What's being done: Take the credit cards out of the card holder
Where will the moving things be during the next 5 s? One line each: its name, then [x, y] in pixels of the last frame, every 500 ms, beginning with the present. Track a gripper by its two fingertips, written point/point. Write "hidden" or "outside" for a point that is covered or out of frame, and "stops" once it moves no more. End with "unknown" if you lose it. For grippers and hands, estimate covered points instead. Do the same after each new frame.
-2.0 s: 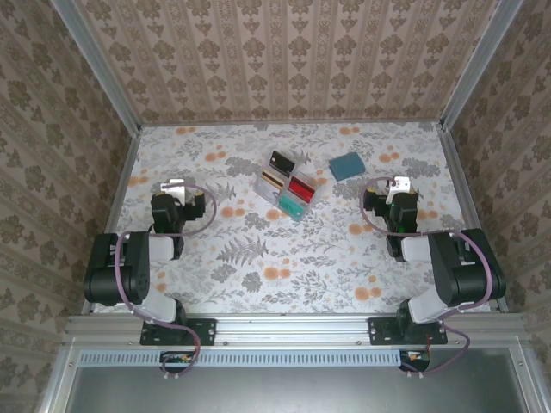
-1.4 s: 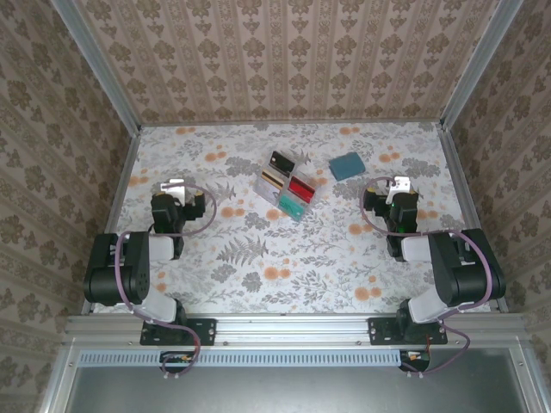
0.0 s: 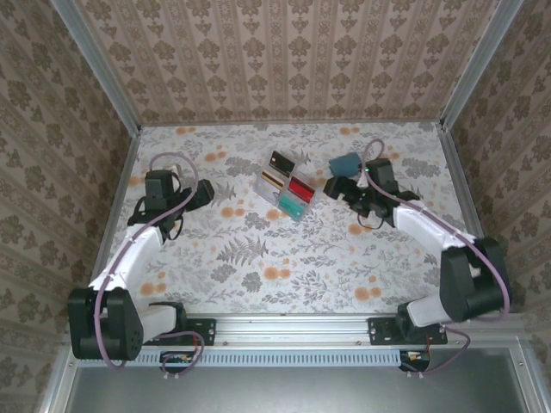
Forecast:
blue card holder: [347, 166] [347, 166] [347, 166] [347, 166] [347, 166] [348, 171] [343, 195] [332, 222] [324, 232] [309, 243] [309, 243]
robot's left gripper: [180, 198]/[206, 188] [194, 206]/[220, 196] [224, 217]/[248, 208] [225, 217]/[249, 207] [225, 215]/[250, 205] [225, 215]/[250, 205] [227, 217]/[252, 207] [246, 216]/[270, 208] [280, 232]/[298, 223] [283, 245]/[297, 236] [286, 248]/[298, 240]
robot's right gripper: [327, 189]/[347, 201] [302, 179]/[318, 191] [296, 165]/[312, 176] [331, 149]/[347, 160] [340, 152]/[360, 161] [341, 160]/[362, 165] [331, 198]/[354, 200] [325, 209]/[346, 213] [326, 216]/[342, 220] [308, 225]/[322, 232] [314, 225]/[329, 231]

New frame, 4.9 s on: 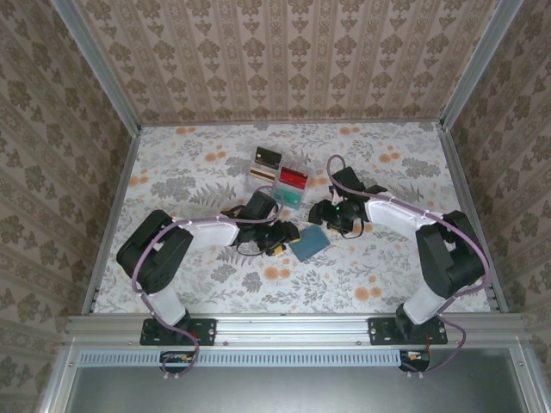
blue card holder: [309, 243] [310, 243] [310, 241] [303, 241] [290, 242] [278, 244] stops
robot's left gripper: [285, 248]/[298, 240] [288, 248]/[300, 241] [293, 247]/[300, 242] [284, 233]/[287, 232] [257, 221]/[261, 222] [273, 232]/[291, 238] [237, 232]/[266, 228] [223, 244]/[247, 230] [224, 244]/[244, 229] [243, 241]/[255, 231] [260, 243]/[268, 237]
robot's right gripper: [312, 221]/[328, 227] [320, 237]/[329, 240] [318, 237]/[327, 240] [321, 216]/[336, 221] [328, 213]/[346, 220] [332, 215]/[350, 223] [302, 226]/[320, 228] [273, 243]/[289, 239] [275, 242]/[288, 238] [278, 240]/[290, 238] [279, 239]/[290, 238]

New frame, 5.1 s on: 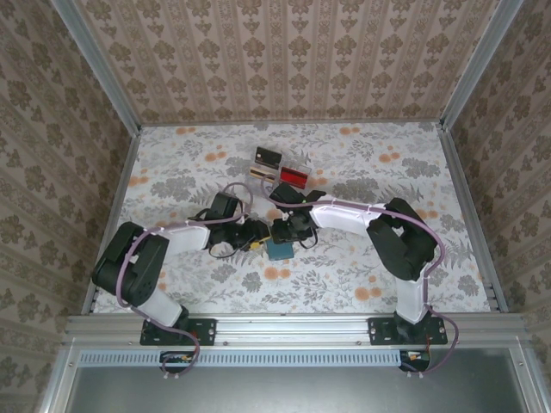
blue card holder: [279, 243] [281, 241] [282, 240] [282, 240] [280, 241] [280, 241] [278, 235] [281, 234] [290, 231] stops
robot's left gripper: [262, 241]/[269, 236] [269, 239]/[272, 236] [271, 237]/[272, 236] [269, 237]/[270, 237] [269, 238]/[269, 238] [247, 232]/[264, 221] [226, 228]/[248, 214] [236, 236]/[257, 222] [267, 234]/[282, 224] [271, 234]/[285, 226] [273, 235]/[285, 228]
robot's right gripper: [279, 239]/[290, 238] [280, 238]/[291, 238] [282, 236]/[295, 236] [299, 235]/[309, 235] [293, 235]/[301, 235] [295, 226]/[296, 226] [279, 221]/[280, 221] [309, 218]/[310, 218] [323, 224]/[324, 224] stops

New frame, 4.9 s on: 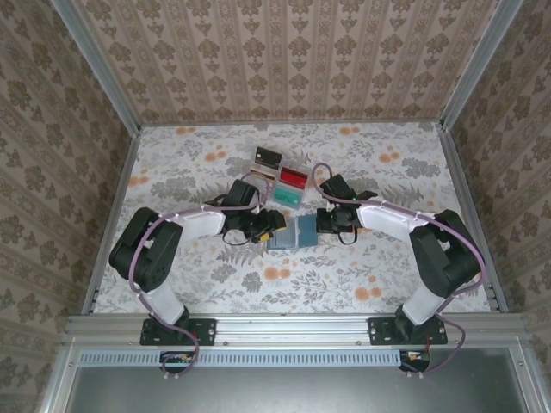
robot's left gripper: [272, 235]/[285, 228] [274, 234]/[285, 228] [279, 231]/[290, 226] [271, 235]/[283, 231] [261, 226]/[274, 222] [258, 228]/[268, 223] [270, 230]/[276, 227] stops
robot's right gripper: [322, 227]/[323, 227] [322, 228]/[323, 228] [322, 228]/[323, 228] [321, 224]/[334, 225] [299, 211]/[313, 210] [287, 227]/[295, 228] [291, 227]/[296, 228] [294, 229]/[299, 230] stops

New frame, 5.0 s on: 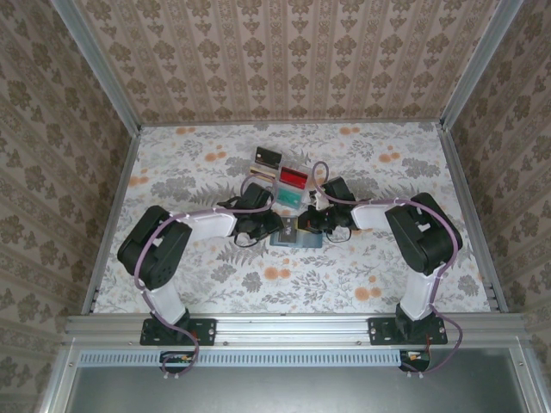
black credit card: [288, 230] [293, 231] [293, 231] [294, 231] [297, 231] [298, 218] [293, 194] [289, 182] [283, 169] [282, 163] [270, 155]
robot's left gripper: [272, 232]/[279, 228] [265, 236]/[273, 232] [272, 231]/[279, 229] [281, 233]/[285, 232] [280, 234]/[284, 233] [269, 219]/[280, 216] [271, 181]/[283, 175] [284, 168]/[284, 168] [279, 158]/[279, 158] [272, 157]/[274, 152] [214, 197]/[234, 180]
robot's right gripper: [296, 227]/[297, 227] [301, 229]/[303, 229] [299, 229]/[304, 231] [298, 229]/[303, 231] [299, 229]/[300, 230] [309, 216]/[309, 216] [297, 184]/[297, 184] [292, 176]/[293, 177] [288, 169]/[290, 174] [288, 166]/[289, 167] [280, 158]/[280, 158]

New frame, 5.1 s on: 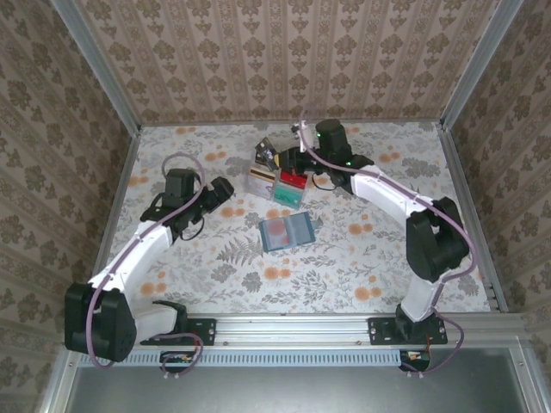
robot's left gripper: [206, 206]/[228, 189] [197, 219]/[221, 203] [192, 224]/[217, 208] [191, 227]/[215, 210] [189, 228]/[213, 211] [191, 228]/[214, 211] [195, 231]/[217, 214] [196, 230]/[219, 213] [209, 232]/[232, 217] [244, 230]/[257, 224] [272, 228]/[275, 226]
robot's right gripper: [276, 159]/[277, 158] [267, 148]/[267, 148] [271, 149]/[272, 149] [274, 153]/[274, 152] [274, 160]/[276, 156] [274, 151]/[283, 142] [276, 203]/[295, 194] [280, 235]/[300, 228] [286, 239]/[303, 234] [289, 236]/[304, 233] [292, 234]/[303, 233]

